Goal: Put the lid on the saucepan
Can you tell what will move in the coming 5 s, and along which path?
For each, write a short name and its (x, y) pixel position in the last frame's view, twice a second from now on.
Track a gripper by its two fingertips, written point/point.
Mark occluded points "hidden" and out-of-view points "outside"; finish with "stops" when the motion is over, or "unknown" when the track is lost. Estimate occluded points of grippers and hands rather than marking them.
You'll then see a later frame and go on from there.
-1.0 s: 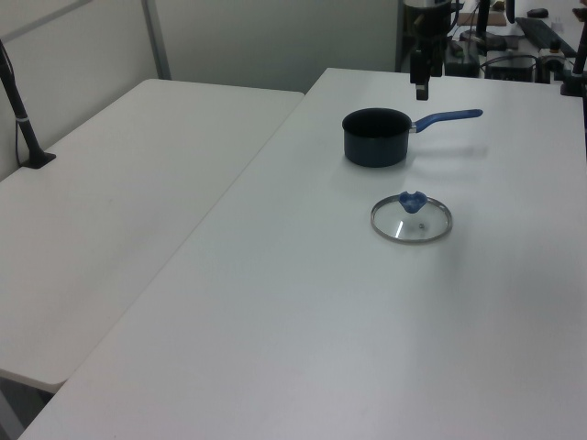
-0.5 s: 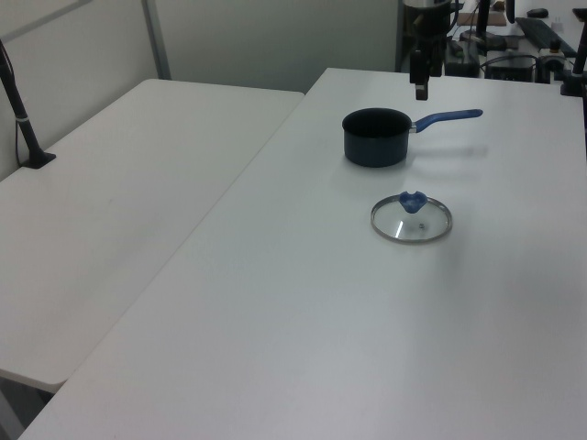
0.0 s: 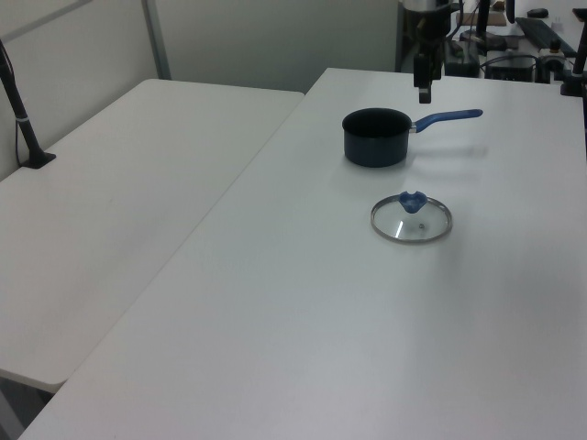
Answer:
glass lid with blue knob: (412, 217) (412, 217) (412, 217) (412, 217) (412, 217) (412, 217) (411, 216) (402, 193) (390, 139) (392, 110) (378, 107)
gripper: (435, 81)/(426, 103) (434, 110)/(429, 133) (423, 154)/(424, 178) (414, 181)/(419, 205) (410, 182)/(418, 204) (411, 190)/(417, 209) (412, 195)/(416, 210) (406, 180)/(409, 195) (396, 117)/(395, 130) (403, 83)/(401, 95) (383, 91)/(380, 103)

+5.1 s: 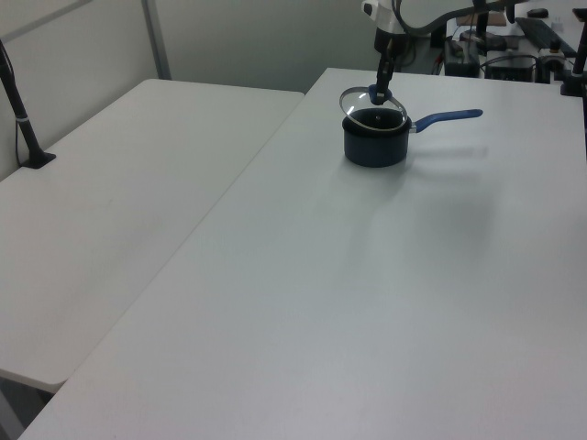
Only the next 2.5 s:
glass lid with blue knob: (373, 108) (374, 113) (375, 117) stops
gripper: (382, 91)/(379, 104) (382, 97)/(380, 109) (383, 96)/(380, 113) (381, 88)/(375, 106) (399, 74)/(386, 92) (426, 77)/(409, 96)

